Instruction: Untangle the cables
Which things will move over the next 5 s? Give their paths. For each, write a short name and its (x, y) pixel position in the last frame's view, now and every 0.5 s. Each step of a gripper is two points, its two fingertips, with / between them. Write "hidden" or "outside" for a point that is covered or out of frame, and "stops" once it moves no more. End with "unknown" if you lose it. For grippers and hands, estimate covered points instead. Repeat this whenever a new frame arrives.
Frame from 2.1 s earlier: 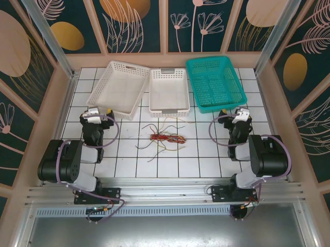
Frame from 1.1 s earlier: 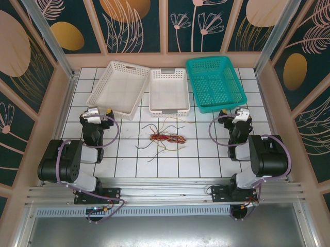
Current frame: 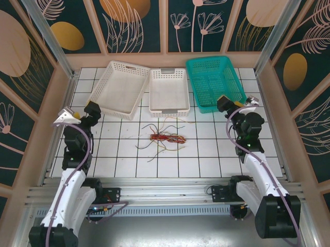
tangled multicolored cable bundle: (166, 138) (166, 138) (166, 138) (166, 138) (166, 138) (166, 137) (165, 137) (162, 135) (158, 134) (157, 133) (156, 133)
red cable: (168, 137) (168, 137) (168, 137) (168, 137) (168, 137) (167, 137) (166, 136) (163, 135) (160, 133) stops
robot's left gripper: (78, 112)/(90, 101) (94, 122)/(106, 112) (106, 128)/(121, 121) (123, 121)/(141, 119) (140, 127)/(157, 126) (144, 129)/(160, 129) (142, 137)/(158, 137) (142, 136)/(157, 135) (139, 132)/(151, 133) (136, 131)/(147, 131) (138, 130)/(147, 130)
robot's right gripper: (222, 96)/(235, 102) (189, 106)/(205, 106) (172, 121)/(187, 118) (170, 129)/(184, 125) (172, 134)/(183, 132) (175, 142)/(183, 141) (179, 143)/(180, 143) (174, 136)/(175, 136) (173, 137)/(173, 136) (172, 140)/(172, 140) (171, 141)/(172, 141)

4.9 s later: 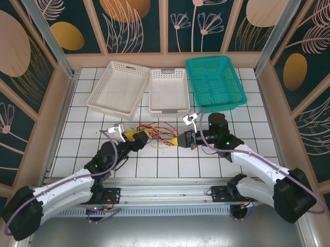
tangled multicolored cable bundle: (156, 133) (155, 134) (160, 133) (166, 132) (172, 130) (161, 135) (167, 136) (169, 136) (167, 135) (167, 133) (170, 130)
red cable: (157, 132) (157, 132) (163, 131) (169, 129) (175, 129) (167, 137) (174, 143) (178, 147) (177, 146) (180, 149) (181, 148)
robot's left gripper: (136, 131)/(147, 130) (143, 130)/(148, 130) (145, 135)/(146, 135) (149, 141)/(149, 141) (153, 137)/(153, 137) (147, 134)/(148, 134) (158, 135)/(158, 135) (160, 135)/(160, 135) (161, 133)/(162, 133) stops
robot's right gripper: (172, 141)/(172, 141) (170, 143)/(170, 143) (175, 137)/(176, 137) (188, 128)/(188, 128) (194, 127)/(195, 127) (194, 128)/(200, 131) (173, 134)/(179, 133) (164, 134)/(172, 132) (163, 132)/(169, 129) (167, 139)/(174, 135) (166, 132)/(167, 132)

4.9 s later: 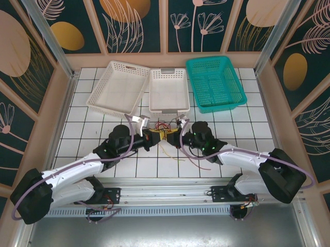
tangled multicolored cable bundle: (168, 132) (177, 123) (177, 112) (175, 101) (170, 102) (172, 101) (178, 114) (180, 123) (177, 128) (175, 132) (174, 132)
red cable: (180, 149) (188, 142) (182, 136) (177, 128) (173, 130) (172, 129) (170, 134) (169, 138) (168, 138) stops
robot's left gripper: (163, 133)/(163, 133) (154, 130)/(161, 135) (157, 137)/(163, 143) (166, 136)/(172, 144) (170, 130)/(177, 138) (172, 133)/(172, 133) (162, 137)/(162, 137) (164, 140)/(164, 140) (164, 135)/(164, 135) stops
robot's right gripper: (166, 134)/(168, 133) (177, 123)/(178, 123) (176, 112)/(176, 112) (172, 103)/(173, 103) (167, 103)/(167, 103) (170, 103)/(170, 104) (178, 115)/(178, 115) (178, 122)/(180, 124) (178, 123)/(185, 128) (168, 132)/(174, 134) (168, 132)/(173, 133)

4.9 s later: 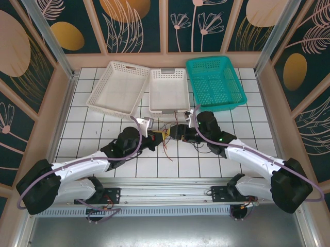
tangled multicolored cable bundle: (174, 132) (173, 132) (172, 129) (170, 127) (171, 128) (177, 131) (189, 129) (187, 129) (186, 129) (183, 129) (180, 130)
red cable: (166, 139) (166, 138) (164, 138) (163, 137) (158, 130) (148, 123) (126, 110) (132, 93) (135, 72) (121, 74) (122, 83)
robot's left gripper: (164, 133)/(164, 133) (164, 133)/(164, 133) (164, 133)/(164, 133) (161, 133)/(161, 133) (152, 128)/(152, 128) (142, 118)/(142, 118) (116, 101)/(116, 101) (125, 85)/(125, 85) (128, 62)/(128, 62) (116, 58)/(116, 58) (115, 71)/(115, 71)
robot's right gripper: (168, 132)/(173, 133) (167, 134)/(172, 135) (167, 130)/(170, 132) (171, 132)/(171, 132) (186, 133)/(186, 133) (197, 136)/(197, 136) (208, 140)/(208, 140) (207, 136)/(207, 136) (206, 134)/(206, 134) (203, 133)/(203, 133) (201, 128)/(201, 128)

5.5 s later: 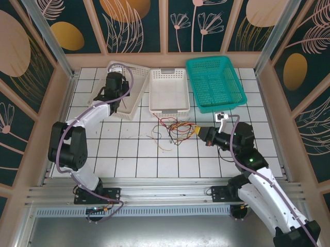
tangled multicolored cable bundle: (176, 130) (176, 131) (174, 129) (169, 132) (166, 136) (167, 137) (166, 137) (166, 137) (166, 137) (165, 138) (164, 130)
red cable: (123, 93) (134, 95) (125, 90) stops
robot's left gripper: (120, 83)/(120, 83) (113, 84)/(129, 83) (112, 85)/(128, 81) (145, 110)/(158, 109) (155, 116)/(163, 118) (159, 129)/(165, 132) (155, 129)/(162, 132) (153, 130)/(160, 133) (153, 126)/(158, 128) (154, 127)/(159, 129) (150, 119)/(150, 119)
robot's right gripper: (196, 128)/(196, 128) (195, 128)/(195, 128) (193, 126)/(193, 126) (188, 128)/(188, 128) (186, 130)/(186, 130) (186, 130)/(186, 130) (186, 130)/(186, 130) (186, 130)/(186, 130) (184, 132)/(184, 132) (185, 132)/(185, 132) (187, 128)/(187, 128)

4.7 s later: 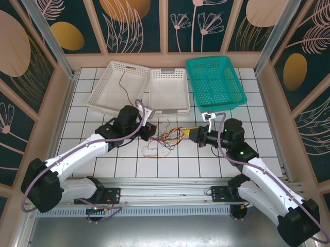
tangled multicolored cable bundle: (165, 138) (164, 125) (174, 132) (175, 133) (175, 134) (175, 134) (175, 134) (174, 134) (173, 135) (171, 132) (167, 128)
robot's left gripper: (156, 128)/(156, 128) (142, 102)/(142, 102) (128, 89)/(128, 89) (125, 79)/(125, 79) (149, 111)/(158, 113) (155, 120)/(164, 122) (145, 121)/(156, 122) (146, 125)/(155, 125) (152, 123)/(152, 123) (150, 123)/(150, 123) (143, 109)/(143, 109)
robot's right gripper: (185, 131)/(185, 131) (192, 128)/(192, 128) (198, 131)/(198, 131) (202, 139)/(202, 139) (200, 137)/(200, 137) (199, 136)/(199, 136) (199, 135)/(199, 135) (196, 135)/(196, 135) stops

